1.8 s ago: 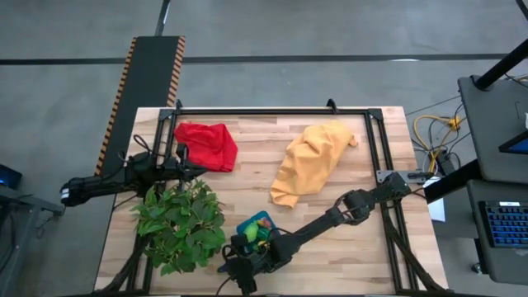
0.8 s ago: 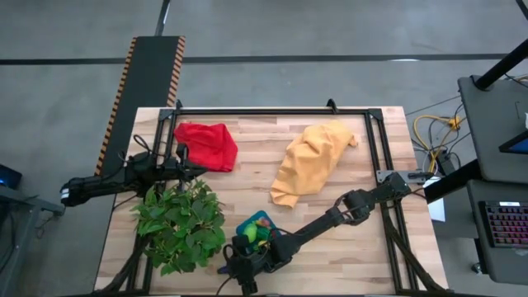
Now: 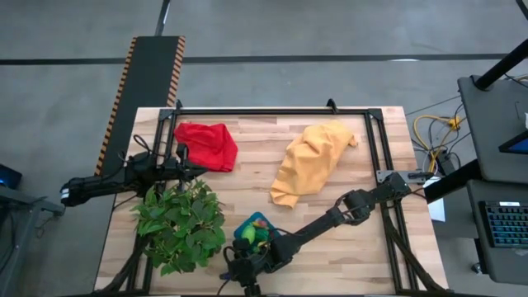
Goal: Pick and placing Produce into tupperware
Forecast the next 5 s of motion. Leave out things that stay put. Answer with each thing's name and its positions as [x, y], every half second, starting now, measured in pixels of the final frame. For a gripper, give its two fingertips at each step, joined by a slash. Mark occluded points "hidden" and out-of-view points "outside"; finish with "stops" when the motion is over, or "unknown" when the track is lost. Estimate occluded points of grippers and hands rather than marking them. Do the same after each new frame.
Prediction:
purple toy eggplant: [230, 274] [230, 274] [230, 274] [228, 274] [228, 274] hidden hidden [278, 246] stops
robot's right gripper: [233, 279]/[231, 269] [234, 278]/[232, 268] [233, 278]/[232, 270] [230, 278]/[229, 270] [238, 265]/[236, 257] [258, 245]/[258, 238] [266, 239]/[267, 230] [269, 239]/[271, 228] [284, 244]/[287, 236] outside [315, 294]/[311, 290]

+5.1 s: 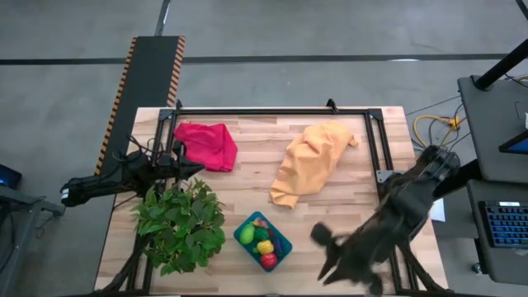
robot's right gripper: [321, 282]/[318, 278] [353, 219]/[351, 216] [359, 192]/[358, 189] [356, 166]/[356, 163] [363, 140]/[364, 137] [337, 183]/[336, 180] [329, 165]/[329, 163] [333, 169]/[333, 167] [337, 172]/[337, 171] stops

